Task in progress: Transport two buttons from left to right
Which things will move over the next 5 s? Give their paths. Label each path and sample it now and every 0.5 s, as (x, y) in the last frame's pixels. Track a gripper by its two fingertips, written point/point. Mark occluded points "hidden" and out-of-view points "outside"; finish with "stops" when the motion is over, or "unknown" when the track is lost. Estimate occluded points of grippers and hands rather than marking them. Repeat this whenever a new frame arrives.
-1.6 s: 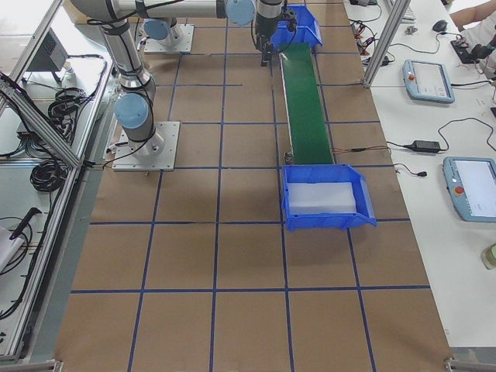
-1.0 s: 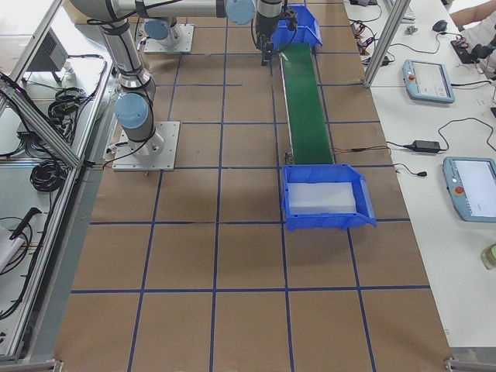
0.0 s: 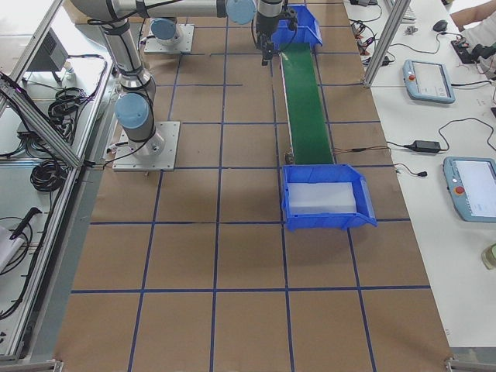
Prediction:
red-capped push button: hidden hidden hidden hidden hidden hidden (298, 53) (297, 58) (297, 61) stops
robot's left gripper: (284, 5)/(274, 11) (286, 19)/(275, 24) (284, 27)/(274, 32) (282, 28)/(279, 30) (293, 12)/(292, 15) (300, 21)/(301, 24) (297, 52)/(298, 56) (294, 52)/(296, 59) (297, 21)/(297, 30) (300, 4)/(295, 12) (301, 16)/(288, 20)

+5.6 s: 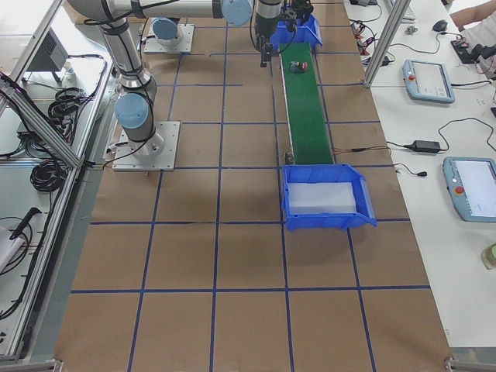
red-capped push button: (298, 67) (299, 69) (299, 71) (300, 73) (300, 74) (300, 76) (301, 78) (301, 80) (301, 82) (301, 84) (301, 86)
yellow-capped push button: hidden (302, 15) (301, 22) (299, 34) (298, 46) (297, 49) (296, 52) (296, 54) (296, 56) (297, 58) (297, 60)
robot's left gripper: (301, 28)/(288, 31) (300, 20)/(295, 22) (300, 7)/(298, 10) (300, 26)/(301, 30) (294, 42)/(294, 46) (292, 35)/(292, 44) (278, 5)/(278, 15) outside/(264, 9) outside/(262, 4) outside/(263, 0) outside

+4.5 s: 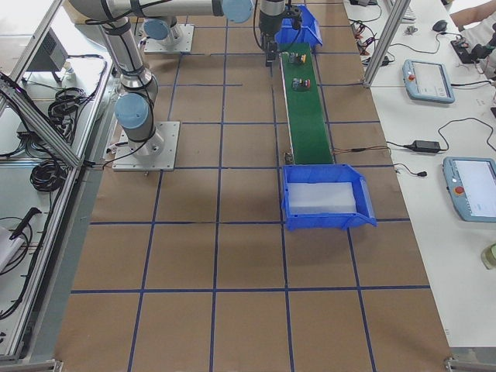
red-capped push button: (301, 84) (301, 86) (302, 88) (302, 91) (303, 93) (303, 95) (303, 97) (304, 98) (304, 100) (305, 103) (305, 105)
robot's right gripper: (264, 50)/(268, 66) (266, 57)/(270, 73) (269, 63)/(272, 79) (277, 73)/(278, 89) (286, 84)/(287, 99) (289, 88)/(290, 104) (294, 89)/(296, 105) (295, 91)/(296, 106) (294, 93)/(295, 108) (294, 95)/(295, 110) (294, 97)/(295, 113)

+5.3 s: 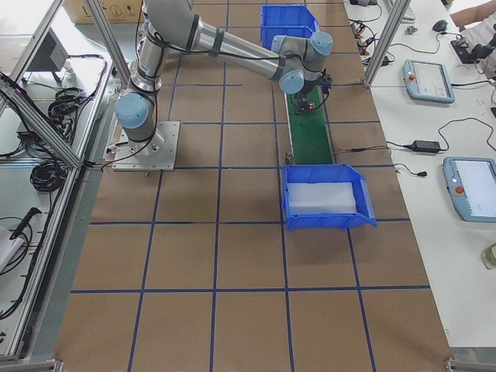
red-capped push button: (305, 107) (308, 107) (310, 107) (311, 117) (311, 135) (312, 154) (313, 175) (314, 193) (313, 195) (313, 198) (312, 200)
yellow-capped push button: hidden hidden hidden hidden (303, 88) (303, 90) (304, 91) (304, 93) (304, 95) (304, 97) (305, 99)
robot's right gripper: (296, 99)/(296, 114) (298, 102)/(298, 117) (301, 107)/(301, 113) (312, 104)/(312, 110) (310, 123)/(309, 129) (304, 155)/(302, 161) (307, 175)/(304, 182) (310, 188)/(307, 195) (310, 192)/(308, 199) (311, 193)/(308, 200) (315, 189)/(310, 203)

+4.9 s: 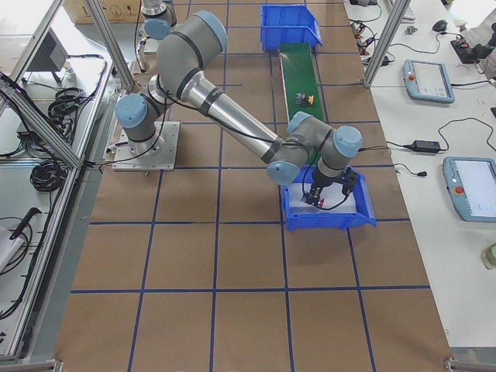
yellow-capped push button: (305, 99) (305, 101) (305, 104) (306, 106) (306, 108) (306, 110) (307, 113) (307, 115) (312, 113) (318, 109) (325, 128)
robot's right gripper: (314, 189)/(309, 203) (324, 177)/(321, 198) (321, 130)/(322, 150) (306, 91)/(309, 107) (301, 84)/(303, 98) (304, 88)/(305, 102) (304, 101)/(304, 114) (303, 109)/(303, 120) (306, 110)/(306, 115) (313, 106)/(313, 111) (326, 115)/(326, 121)

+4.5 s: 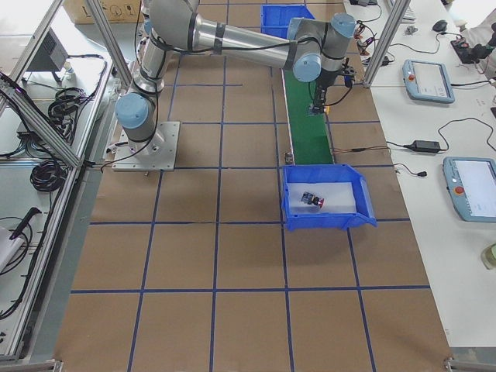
yellow-capped push button: (319, 109) (326, 129) (332, 148) (330, 162) (328, 176) (325, 190) (322, 192) (319, 187) stops
robot's right gripper: (314, 106)/(314, 112) (326, 116)/(327, 122) (329, 144)/(329, 151) (324, 169)/(324, 176) (323, 181)/(323, 188) (322, 187)/(322, 195) (321, 190)/(321, 197) (324, 188)/(324, 199) (327, 186)/(327, 200) (328, 179)/(329, 194) (327, 139)/(330, 159)

